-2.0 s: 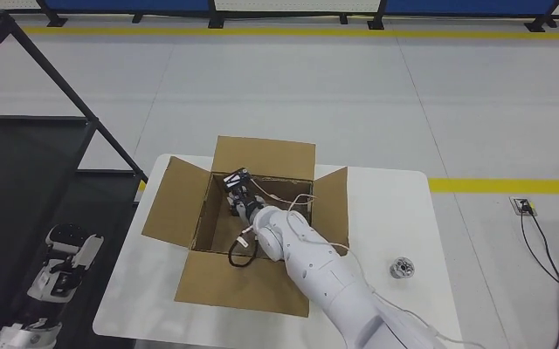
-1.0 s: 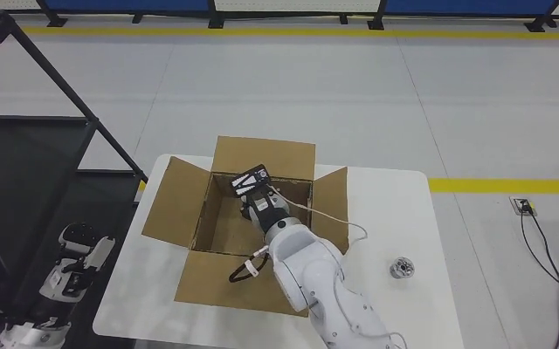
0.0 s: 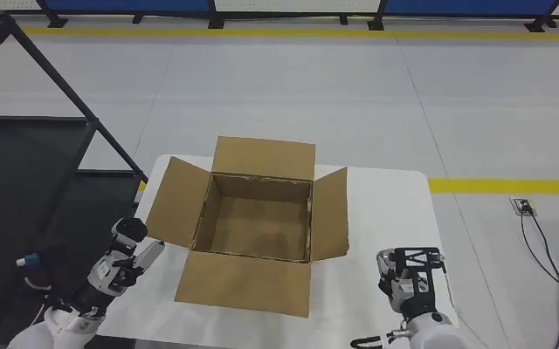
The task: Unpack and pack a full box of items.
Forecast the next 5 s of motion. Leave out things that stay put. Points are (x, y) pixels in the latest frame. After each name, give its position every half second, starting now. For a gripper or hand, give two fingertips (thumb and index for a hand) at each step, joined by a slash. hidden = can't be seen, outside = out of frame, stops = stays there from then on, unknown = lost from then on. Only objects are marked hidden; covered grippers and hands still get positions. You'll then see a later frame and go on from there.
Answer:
small metal cylinder: (389, 261) (394, 297) (388, 295) (389, 297) (390, 298) (390, 298) (390, 298) (395, 260) hidden hidden hidden
robot's left gripper: (135, 219)/(162, 246) (144, 217)/(172, 246) (138, 216)/(168, 243) (142, 216)/(171, 244) (135, 217)/(164, 244) (104, 211)/(127, 222) (104, 211)/(127, 222) (87, 214)/(109, 222) (57, 231)/(76, 236) stops
robot's right gripper: (381, 256)/(392, 256) (386, 293)/(395, 294) (383, 291)/(392, 292) (378, 290)/(419, 294) (385, 283)/(437, 290) (369, 300)/(416, 298) (375, 297)/(400, 295) (385, 257)/(396, 255) (302, 200)/(313, 195) (243, 205)/(252, 199) (245, 224)/(252, 219)

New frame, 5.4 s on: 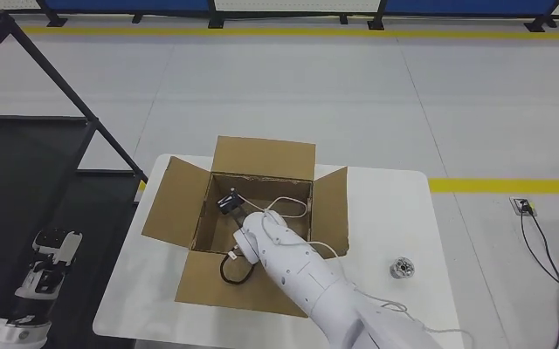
large metal cylinder with holes: (402, 268) (402, 268) (402, 268) (402, 268) (402, 268) (402, 268) (402, 268) (405, 229) hidden hidden hidden
robot's right gripper: (246, 229)/(254, 224) (234, 237)/(270, 215) (214, 227)/(254, 201) (228, 236)/(275, 207) (379, 230)/(444, 231) (387, 268)/(431, 272) (384, 266)/(415, 267) (393, 227)/(411, 226) (279, 218)/(298, 206) (266, 220)/(280, 209) (272, 230)/(285, 220)

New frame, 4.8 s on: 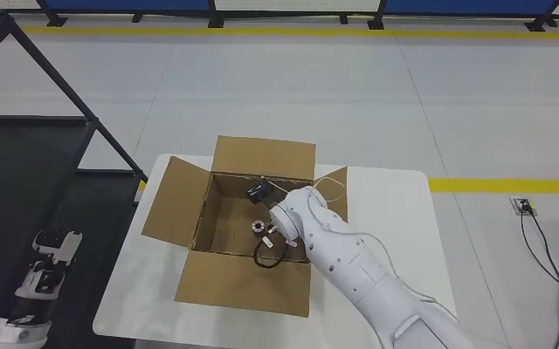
robot's left gripper: (57, 230)/(76, 235) (57, 230)/(76, 235) (57, 231)/(76, 235) (57, 230)/(76, 235) (55, 226)/(73, 228) (104, 207)/(136, 198) (148, 200)/(181, 206) (191, 206)/(222, 223) (209, 210)/(236, 226) (221, 213)/(248, 228) (222, 215)/(248, 231)
robot's right gripper: (273, 227)/(286, 217) (267, 233)/(287, 219) (248, 225)/(287, 198) (283, 226)/(337, 197) (311, 209)/(360, 195) (344, 204)/(370, 207) (308, 216)/(329, 205) (247, 207)/(282, 198) (245, 194)/(279, 195) (251, 193)/(284, 197) (246, 199)/(283, 199)

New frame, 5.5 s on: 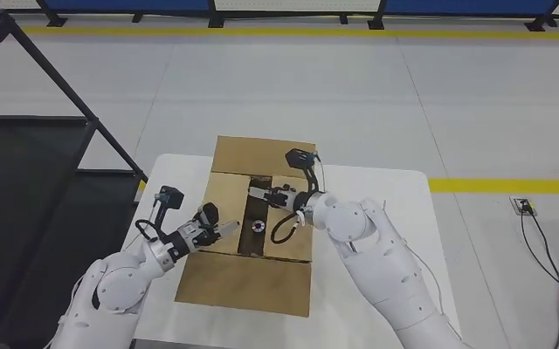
robot's left gripper: (214, 208)/(239, 225) (155, 210)/(174, 231) (144, 239)/(163, 260) (160, 268)/(176, 292) (188, 282)/(193, 309) (187, 262)/(182, 285) (197, 239)/(197, 260) (213, 216)/(235, 237) (224, 200)/(250, 222) (226, 195)/(252, 216) (224, 189)/(247, 201)
robot's right gripper: (248, 190)/(283, 192) (272, 180)/(306, 179) (277, 177)/(309, 180) (298, 146)/(325, 159) (299, 147)/(312, 163) (304, 143)/(312, 156) (294, 151)/(303, 157) (295, 160)/(308, 165) (295, 167)/(306, 178) (293, 172)/(304, 181) (309, 168)/(310, 173)

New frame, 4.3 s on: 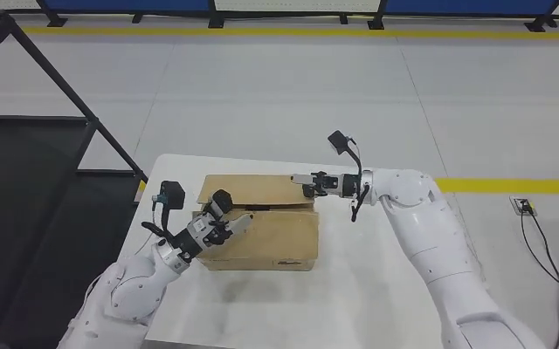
robot's left gripper: (226, 193)/(252, 218) (225, 192)/(250, 207) (224, 187)/(244, 202) (224, 187)/(244, 202) (224, 187)/(244, 202) (224, 187)/(244, 202) (224, 187)/(244, 202) (224, 187)/(244, 202) (224, 187)/(244, 202) (224, 187)/(244, 202) (239, 193)/(256, 209)
robot's right gripper: (292, 177)/(305, 185) (293, 177)/(302, 182) (316, 166)/(314, 169) (316, 166)/(314, 169) (316, 166)/(314, 170) (316, 166)/(314, 170) (316, 166)/(314, 170) (316, 166)/(314, 169) (320, 160)/(316, 162) (324, 156)/(319, 161) (309, 189)/(314, 181)

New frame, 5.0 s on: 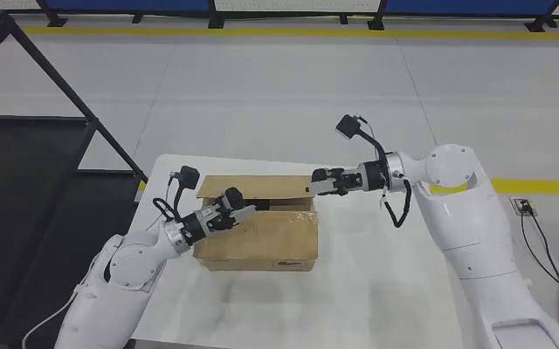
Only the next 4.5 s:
robot's left gripper: (239, 193)/(256, 209) (239, 185)/(255, 199) (239, 192)/(253, 205) (244, 206)/(262, 222) (238, 197)/(247, 212) (247, 189)/(263, 199) (248, 194)/(271, 202) (247, 191)/(264, 192) (246, 203)/(267, 204) (250, 205)/(271, 204)
robot's right gripper: (309, 189)/(314, 181) (322, 193)/(324, 182) (338, 192)/(348, 175) (351, 211)/(372, 194) (348, 224)/(386, 204) (346, 231)/(384, 223) (334, 235)/(376, 227) (328, 236)/(371, 224) (321, 240)/(363, 226) (321, 241)/(362, 228)

